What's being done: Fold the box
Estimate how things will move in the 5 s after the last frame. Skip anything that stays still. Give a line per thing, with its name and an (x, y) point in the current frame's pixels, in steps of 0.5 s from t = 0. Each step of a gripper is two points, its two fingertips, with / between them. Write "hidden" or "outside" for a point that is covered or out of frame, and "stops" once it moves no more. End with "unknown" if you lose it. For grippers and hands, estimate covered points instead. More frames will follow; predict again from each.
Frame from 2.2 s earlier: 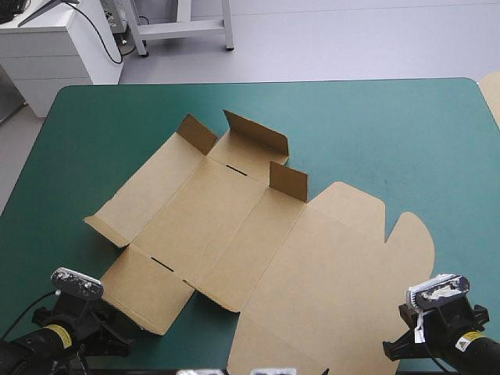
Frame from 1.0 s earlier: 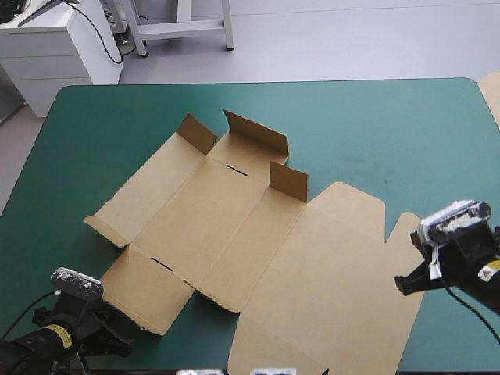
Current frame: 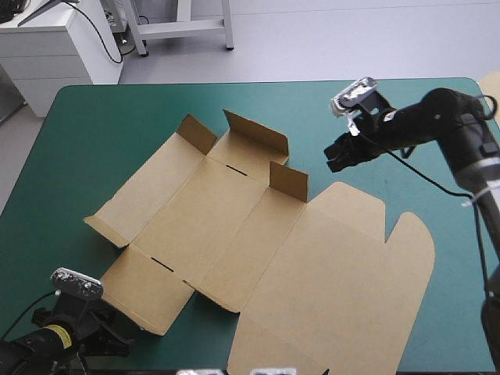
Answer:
brown cardboard box: (270, 254) (270, 254) (270, 254) (270, 254) (279, 243) (279, 242) (277, 244) (277, 246) stops
right gripper: (326, 153)/(330, 166) (293, 157)/(293, 171) (287, 166)/(282, 179) (285, 178)/(277, 188) (297, 171)/(292, 182) (293, 173)/(292, 183) (287, 172)/(288, 184) (279, 160)/(285, 175) (271, 148)/(282, 167) (300, 134)/(302, 152) (334, 120)/(324, 135)

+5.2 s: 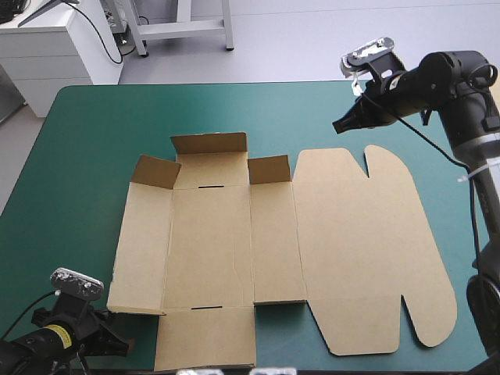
left gripper: (115, 315)/(132, 346) (115, 315)/(132, 346) (104, 306)/(120, 342) (89, 281)/(102, 327) (132, 253)/(146, 283) (129, 232)/(139, 247) (90, 229)/(93, 233) (96, 236)/(99, 236) (117, 245)/(120, 242) (134, 256)/(139, 254) (147, 263)/(152, 260)
right gripper: (350, 113)/(335, 127) (370, 189)/(356, 213) (385, 246)/(373, 281) (393, 273)/(381, 316) (395, 274)/(383, 317) (397, 275)/(385, 318) (402, 277)/(388, 320) (405, 277)/(391, 320) stops

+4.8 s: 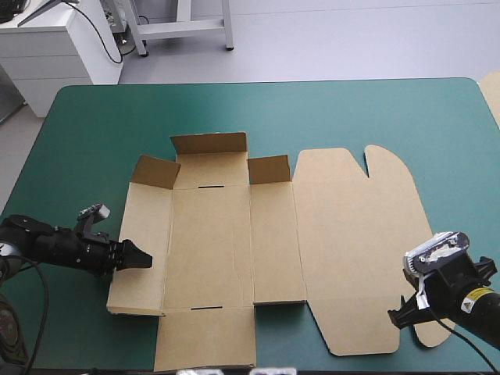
brown cardboard box: (276, 248) (276, 248) (279, 247) (290, 234) (303, 215) (313, 254) (290, 263) (283, 259) (277, 260) stops
left gripper: (146, 264)/(152, 262) (148, 262)/(152, 260) (153, 257)/(155, 254) (166, 222)/(166, 222) (184, 171)/(182, 175) (230, 189)/(228, 195) (248, 198)/(247, 204) (248, 199)/(247, 205) (237, 212)/(236, 217) stops
right gripper: (405, 274)/(391, 318) (405, 274)/(391, 318) (404, 274)/(390, 318) (404, 273)/(390, 317) (403, 270)/(389, 314) (411, 246)/(395, 295) (428, 230)/(406, 278) (428, 226)/(405, 270) (423, 206)/(398, 241) (399, 155)/(376, 175) (374, 132)/(351, 140)

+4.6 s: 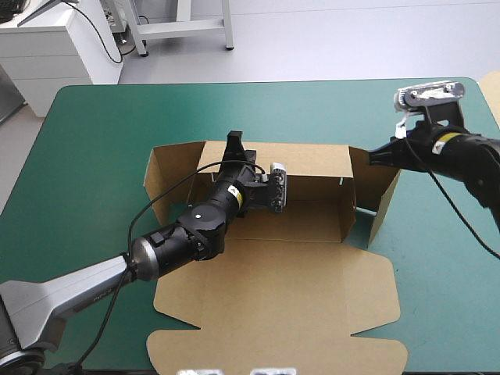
brown cardboard box: (276, 259) (276, 259) (274, 260) (272, 260) (271, 261) (270, 261) (269, 261) (269, 260) (269, 262) (275, 267) (280, 270)
left gripper: (240, 211)/(239, 216) (241, 212)/(240, 217) (241, 212)/(240, 217) (241, 212)/(240, 217) (241, 212)/(240, 217) (241, 211)/(240, 217) (240, 212)/(240, 217) (240, 211)/(239, 218) (236, 207)/(237, 226) (236, 211)/(243, 253) (243, 223)/(248, 273)
right gripper: (391, 143)/(370, 158) (368, 128)/(345, 134) (367, 147)/(344, 150) (363, 170)/(342, 177) (357, 198)/(342, 213) (347, 211)/(346, 227) (335, 215)/(340, 232) (326, 201)/(330, 223) (336, 196)/(330, 220) (334, 193)/(326, 214) (334, 192)/(326, 213)

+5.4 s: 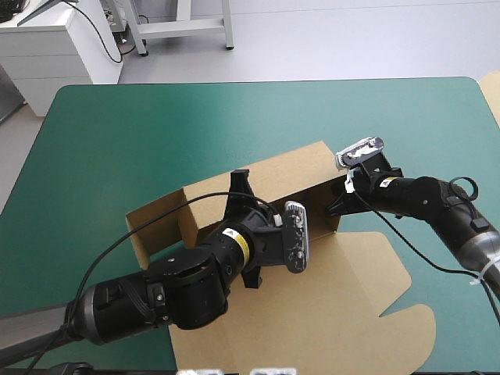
brown cardboard box: (283, 272) (285, 272) (287, 273) (295, 269) (306, 262) (303, 245) (299, 236) (298, 233) (298, 234) (298, 235) (308, 223)
left gripper: (248, 232)/(252, 286) (193, 191)/(203, 232) (137, 150)/(153, 179) (112, 136)/(131, 161) (106, 139)/(126, 165) (106, 139)/(126, 165) (106, 139)/(126, 165) (106, 141)/(126, 166) (107, 143)/(126, 168) (107, 145)/(126, 170) (104, 150)/(125, 176)
right gripper: (334, 191)/(326, 212) (335, 192)/(326, 212) (335, 192)/(326, 213) (344, 189)/(332, 205) (357, 183)/(341, 190) (339, 154)/(322, 159) (331, 144)/(316, 144) (333, 138)/(317, 133) (332, 143)/(314, 141) (332, 149)/(310, 148) (344, 136)/(323, 136)

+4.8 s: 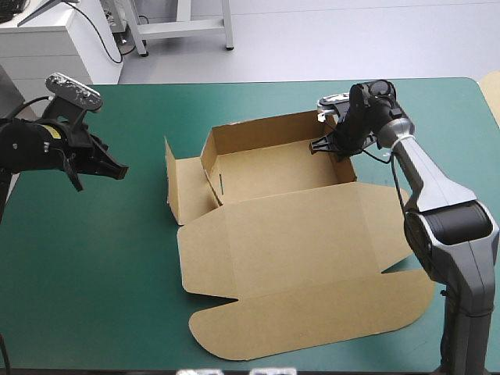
brown cardboard box: (298, 235) (320, 208) (328, 198) (327, 199) (326, 200) (330, 197) (327, 192) (319, 186) (308, 182) (298, 184) (298, 193)
left gripper: (107, 147)/(126, 173) (101, 154)/(124, 181) (119, 156)/(138, 177) (152, 153)/(162, 166) (184, 151)/(186, 154) (201, 138)/(202, 142) (218, 128)/(219, 132) (229, 124)/(229, 129) (232, 120)/(237, 127) (231, 118)/(244, 126) (224, 124)/(241, 127)
right gripper: (332, 149)/(310, 148) (359, 120)/(339, 123) (375, 109)/(356, 113) (384, 109)/(366, 112) (394, 109)/(377, 112) (393, 108)/(375, 111) (385, 106)/(367, 109) (371, 104)/(353, 107) (359, 104)/(342, 107) (351, 106)/(333, 109) (350, 113)/(332, 115)

